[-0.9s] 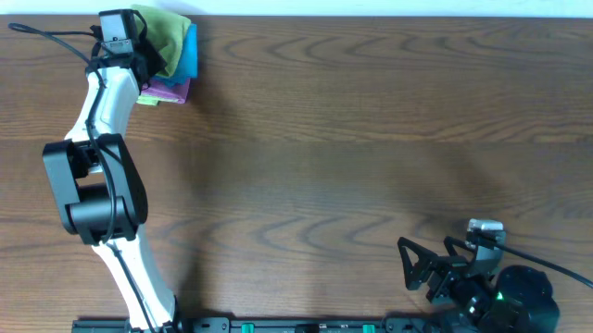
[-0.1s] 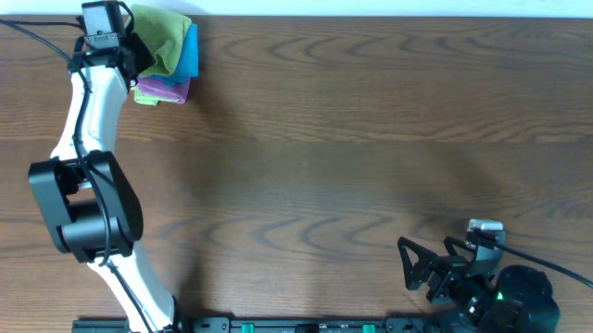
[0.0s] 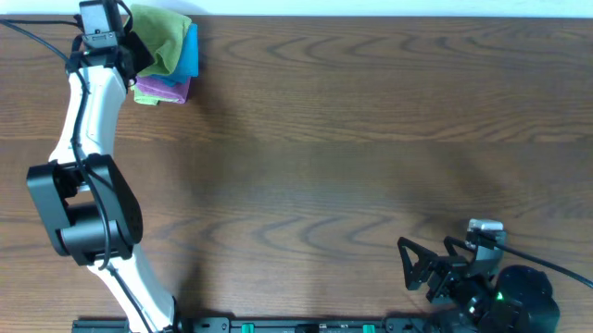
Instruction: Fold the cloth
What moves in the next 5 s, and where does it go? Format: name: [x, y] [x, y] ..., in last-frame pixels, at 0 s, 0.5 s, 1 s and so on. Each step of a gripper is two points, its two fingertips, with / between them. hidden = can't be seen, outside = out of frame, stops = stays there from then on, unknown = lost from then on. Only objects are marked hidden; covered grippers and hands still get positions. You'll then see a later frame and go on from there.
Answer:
robot's left gripper: [122, 60]/[141, 49] [133, 40]/[134, 39] [145, 34]/[146, 33] [155, 45]/[155, 45] [157, 46]/[160, 43] [132, 37]/[167, 18] [115, 60]/[157, 40] [111, 149]/[162, 132] [102, 202]/[158, 189] [136, 227]/[182, 218] [146, 235]/[191, 230]

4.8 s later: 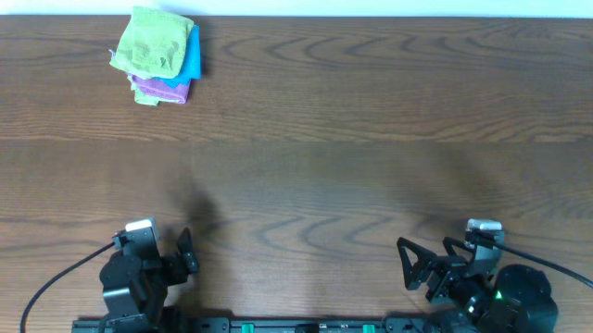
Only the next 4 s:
robot's right gripper: [400, 240]/[442, 240] [400, 240]/[442, 239] [400, 240]/[442, 240] [404, 237]/[447, 238] [413, 228]/[462, 226] [411, 234]/[458, 232] stops

